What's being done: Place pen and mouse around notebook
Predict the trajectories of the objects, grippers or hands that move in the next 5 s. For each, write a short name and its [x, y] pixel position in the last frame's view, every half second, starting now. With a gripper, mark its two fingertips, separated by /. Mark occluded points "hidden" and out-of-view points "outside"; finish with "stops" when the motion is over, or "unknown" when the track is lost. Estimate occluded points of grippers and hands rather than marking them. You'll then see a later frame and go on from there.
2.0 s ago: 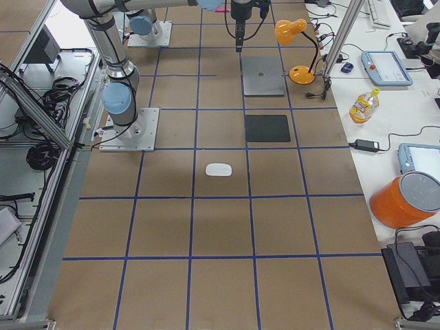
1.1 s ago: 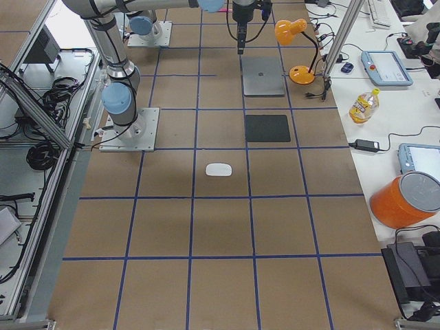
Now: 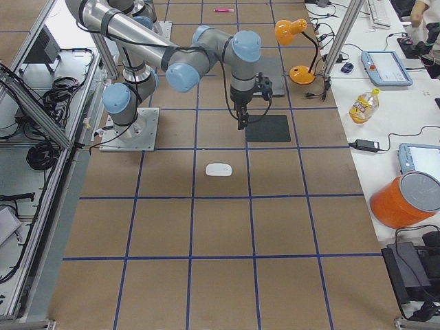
white computer mouse: [219, 170] [219, 170] [219, 170] [219, 171] [220, 171] [224, 170] [243, 155] [254, 143] [262, 132] [269, 122] [268, 125]
robot's left gripper: outside outside outside outside outside/[223, 4] [223, 4]/[222, 10] [222, 8]/[222, 13] [222, 11]/[222, 14] [221, 11]/[221, 13] [220, 9]/[221, 10] [227, 9]/[229, 10]
robot's right gripper: [237, 111]/[241, 129] [220, 145]/[221, 163] [216, 156]/[218, 173] [216, 163]/[217, 180] [216, 165]/[216, 181] [220, 169]/[220, 181] [238, 156]/[239, 167] [264, 125]/[266, 135] [269, 116]/[269, 125] [267, 120]/[268, 129] [266, 122]/[267, 132]

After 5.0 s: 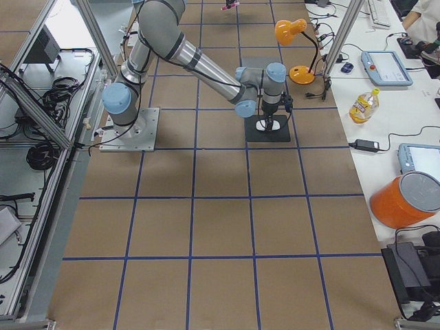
pink pen: [230, 6] [237, 16] [236, 30] [233, 46] [230, 56] [228, 64] [228, 70] [228, 74] stops
robot's left gripper: [227, 9]/[228, 10] [234, 18]/[236, 19] [237, 32]/[239, 33] [232, 47]/[234, 48] [228, 57]/[231, 58] [228, 68]/[231, 69] [225, 73]/[229, 74] [228, 57]/[240, 62] [237, 26]/[245, 34] outside/[241, 6] outside
robot's right gripper: [266, 122]/[267, 132] [267, 110]/[268, 123] [257, 71]/[257, 84] [244, 42]/[242, 55] [238, 40]/[237, 53] [238, 38]/[239, 52] stops

